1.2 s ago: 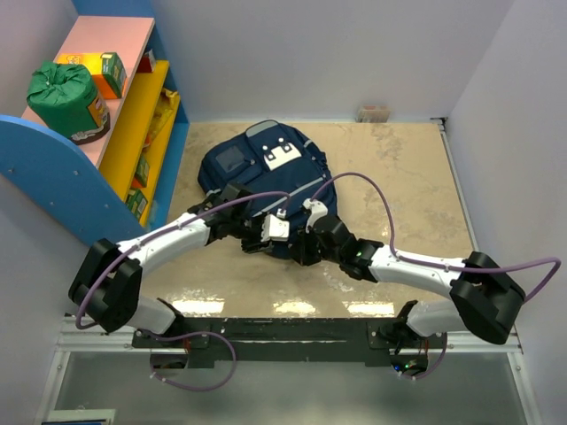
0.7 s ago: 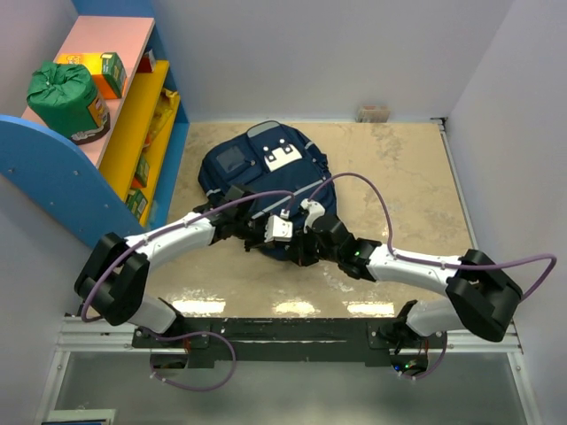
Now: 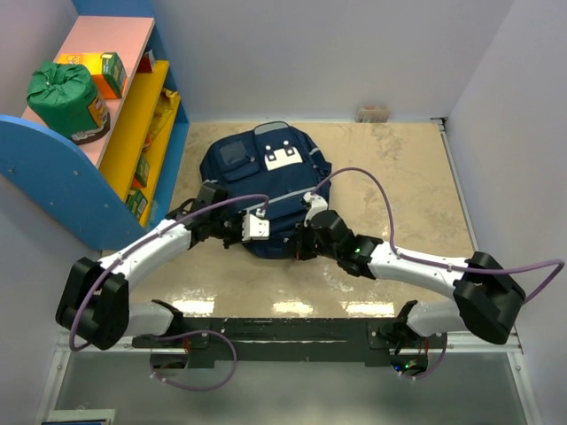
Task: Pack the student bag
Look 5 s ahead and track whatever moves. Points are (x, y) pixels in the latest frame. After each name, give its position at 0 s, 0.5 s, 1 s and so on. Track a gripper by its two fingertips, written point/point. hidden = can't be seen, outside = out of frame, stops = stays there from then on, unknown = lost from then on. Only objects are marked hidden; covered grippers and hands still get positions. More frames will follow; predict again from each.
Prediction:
navy blue backpack: (267, 189) (266, 190) (266, 191) (265, 194) (264, 194) (264, 195) (263, 197) (262, 199) (262, 201) (263, 203) (264, 207)
left gripper: (247, 242)/(250, 237) (232, 235)/(234, 228) (232, 234)/(235, 224) (255, 243)/(258, 233) (255, 242)/(258, 235) (251, 243)/(254, 236) (249, 244)/(252, 238) (248, 245)/(251, 239) (246, 245)/(250, 240) (247, 248)/(251, 241) (248, 251)/(251, 245)
right gripper: (291, 249)/(289, 243) (289, 247)/(287, 241) (285, 248)/(283, 242) (280, 253)/(279, 248) (286, 256)/(284, 248) (280, 263)/(277, 250) (273, 265)/(269, 252) (271, 263)/(268, 252) (268, 261)/(267, 252) (271, 261)/(272, 254) (281, 264)/(281, 257)

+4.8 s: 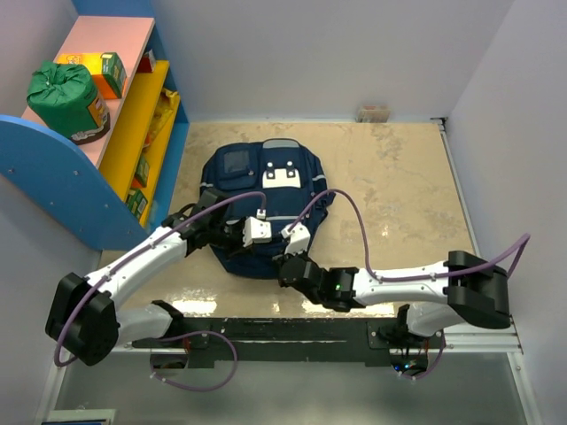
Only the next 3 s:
navy blue backpack: (264, 206) (264, 207) (259, 205) (248, 203) (241, 206) stops
left gripper: (249, 251)/(252, 243) (246, 252)/(250, 246) (215, 251)/(218, 244) (201, 249)/(205, 242) (195, 252)/(200, 244) (214, 246)/(224, 234) (234, 239)/(248, 223)
right gripper: (276, 265)/(277, 258) (289, 263)/(287, 257) (287, 259)/(285, 253) (294, 244)/(294, 238) (323, 229)/(324, 222) (315, 225)/(319, 211) (307, 222)/(313, 199)

